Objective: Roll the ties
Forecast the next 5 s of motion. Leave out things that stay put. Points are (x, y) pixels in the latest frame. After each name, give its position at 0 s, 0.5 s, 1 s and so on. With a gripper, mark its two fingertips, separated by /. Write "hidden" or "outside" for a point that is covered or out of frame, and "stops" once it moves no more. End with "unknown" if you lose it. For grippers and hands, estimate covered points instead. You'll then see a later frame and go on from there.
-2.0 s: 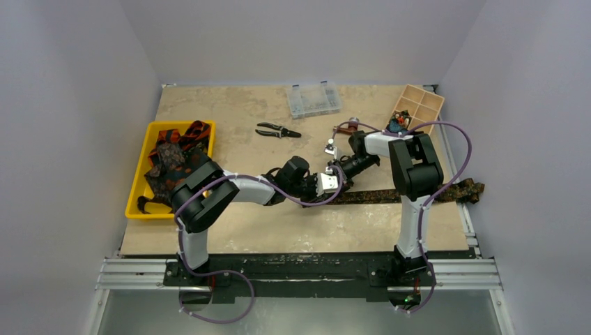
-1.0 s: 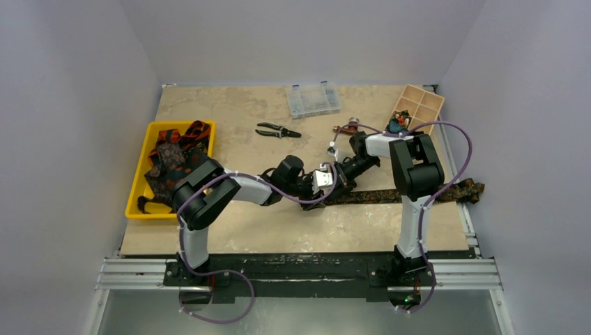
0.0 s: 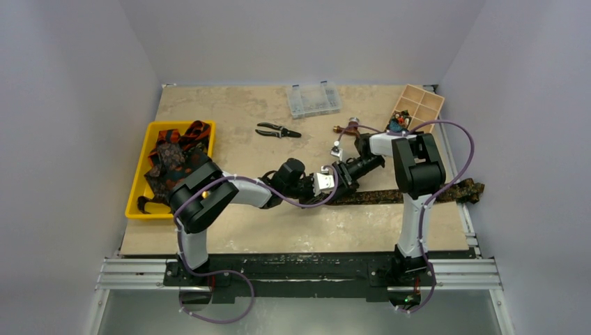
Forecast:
robot's left gripper: (323, 199)/(324, 202) (322, 198)/(323, 201) (318, 196)/(319, 199) (318, 197)/(319, 200) (317, 197)/(318, 200) (317, 197)/(318, 200) (317, 197)/(318, 200) (310, 194)/(312, 208) (315, 195)/(316, 203) (322, 194)/(323, 200) (325, 194)/(327, 198)

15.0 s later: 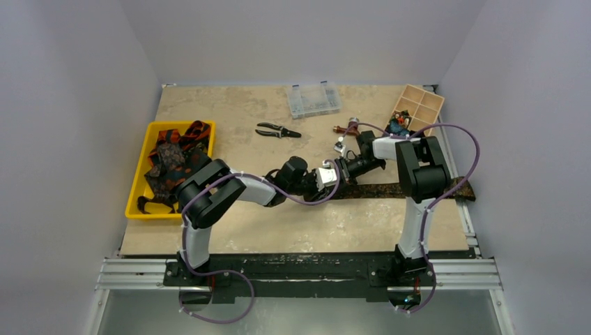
robot's right gripper: (327, 195)/(327, 195) (330, 198)/(330, 198) (330, 197)/(332, 199) (334, 193)/(341, 195) (338, 187)/(345, 189) (342, 179)/(347, 181) (330, 182)/(335, 185) (327, 184)/(327, 184) (331, 189)/(331, 189) (332, 193)/(332, 193) (332, 191)/(334, 194)

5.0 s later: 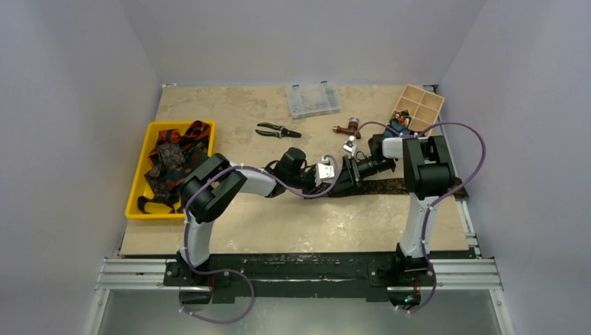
dark floral tie: (395, 186) (393, 186) (393, 187) (393, 189) (393, 188) (391, 187) (388, 187) (387, 187) (384, 186) stops
robot's right gripper: (333, 191)/(335, 193) (337, 183)/(340, 184) (342, 170)/(343, 170) (343, 184)/(343, 184) (343, 183)/(345, 182) (348, 185)/(351, 182) (351, 190)/(352, 184) (351, 189)/(352, 182) (350, 189)/(351, 181) (349, 185)/(349, 183) (349, 181)/(349, 181)

